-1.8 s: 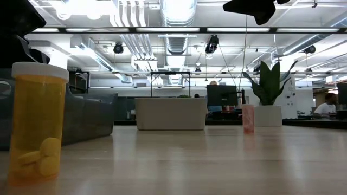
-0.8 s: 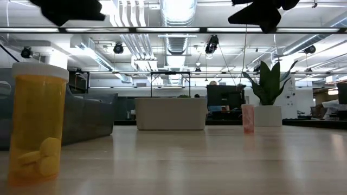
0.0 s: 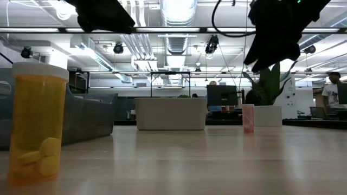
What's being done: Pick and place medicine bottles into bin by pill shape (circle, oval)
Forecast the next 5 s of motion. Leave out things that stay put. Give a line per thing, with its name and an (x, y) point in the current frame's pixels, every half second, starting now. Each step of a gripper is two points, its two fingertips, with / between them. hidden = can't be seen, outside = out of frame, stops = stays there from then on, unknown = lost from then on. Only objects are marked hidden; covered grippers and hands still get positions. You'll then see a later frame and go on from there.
pink pill bottle: (248, 119) (248, 119) (248, 119) (244, 113) (240, 105) (236, 97) (219, 73) (208, 52) (207, 49) (212, 38) (211, 7)
robot's left gripper: (130, 30)/(132, 24) (130, 30)/(132, 24) (130, 30)/(132, 24) (130, 30)/(132, 24) (130, 30)/(132, 25) (131, 29)/(133, 23) (148, 35)/(150, 26) (182, 53)/(185, 44) (207, 60)/(211, 51) (209, 55)/(211, 51) (214, 8)/(215, 3)
robot's right gripper: (246, 61)/(253, 69) (242, 90)/(250, 92) (240, 108)/(249, 107) (240, 112)/(246, 111) (241, 111)/(245, 111) (234, 92)/(236, 93) (217, 59)/(217, 65) (206, 34)/(205, 41) (206, 34)/(205, 42) (206, 26)/(204, 37) outside

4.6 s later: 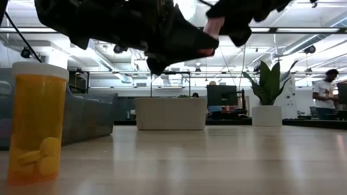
pink pill bottle: (213, 35) (211, 1) (211, 0) (211, 0) (211, 0) (214, 5) (227, 27) (235, 40) (235, 40) (234, 39) (233, 36)
robot's left gripper: (211, 48)/(212, 44) (214, 1)/outside outside outside outside outside (206, 6)/outside (218, 8)/outside (219, 22)/(227, 9) (225, 26)/(234, 15) (226, 28)/(232, 20)
robot's right gripper: (209, 16)/(206, 31) outside outside outside outside outside (229, 27)/(227, 31) (233, 42)/(231, 46) (233, 42)/(231, 45) (233, 42)/(231, 45) (230, 37)/(229, 40)

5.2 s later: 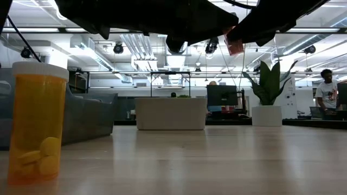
pink pill bottle: (232, 34) (183, 41) (134, 47) (85, 54) (75, 78) (68, 99) (69, 106) (69, 111) hidden hidden hidden
robot's left gripper: (227, 26)/(231, 21) (226, 27)/(229, 23) (175, 38)/(176, 35) (92, 46)/(91, 44) (72, 71)/(70, 70) (74, 89)/(74, 89) (75, 94)/(74, 94) (77, 85)/(75, 84) (85, 46)/(82, 40) outside outside
robot's right gripper: (230, 36)/(228, 40) (231, 35)/(229, 40) (233, 22)/(228, 32) (233, 24)/(228, 34) (229, 24)/(226, 34) (228, 25)/(225, 35) (228, 26)/(225, 35) (228, 26)/(225, 36) (241, 34)/(237, 46) (299, 24)/(295, 48) outside/(346, 20)

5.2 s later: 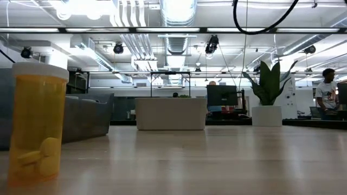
blue pill bottle: hidden hidden hidden hidden hidden hidden (235, 40) (204, 52) (189, 71) (189, 90) hidden
robot's right gripper: outside outside outside outside outside outside (261, 26)/(268, 37) (203, 39)/(207, 45) (187, 57)/(190, 61) (192, 83)/(195, 86) (192, 97)/(195, 99)

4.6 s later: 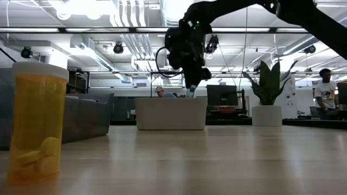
robot's right gripper: (192, 86)/(195, 88) (192, 97)/(194, 99) (190, 99)/(193, 102) (188, 97)/(194, 101) (189, 78)/(193, 83) (190, 40)/(191, 48) (219, 15)/(213, 25) (235, 8)/(227, 16) outside outside outside

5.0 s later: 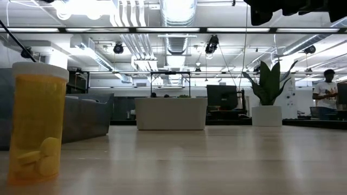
orange pill bottle: (37, 122) (37, 122) (37, 122) (37, 122) (37, 122) (37, 122) (43, 105) (58, 61) (73, 17) (45, 25) (50, 36)
robot's left gripper: outside outside (50, 3)/outside (67, 35)/(24, 6) (77, 71)/(21, 52) (69, 97)/(13, 95) (69, 102)/(29, 101) (64, 98)/(45, 96) (84, 15)/(72, 0) (56, 14)/(46, 8) (53, 55)/(47, 54)

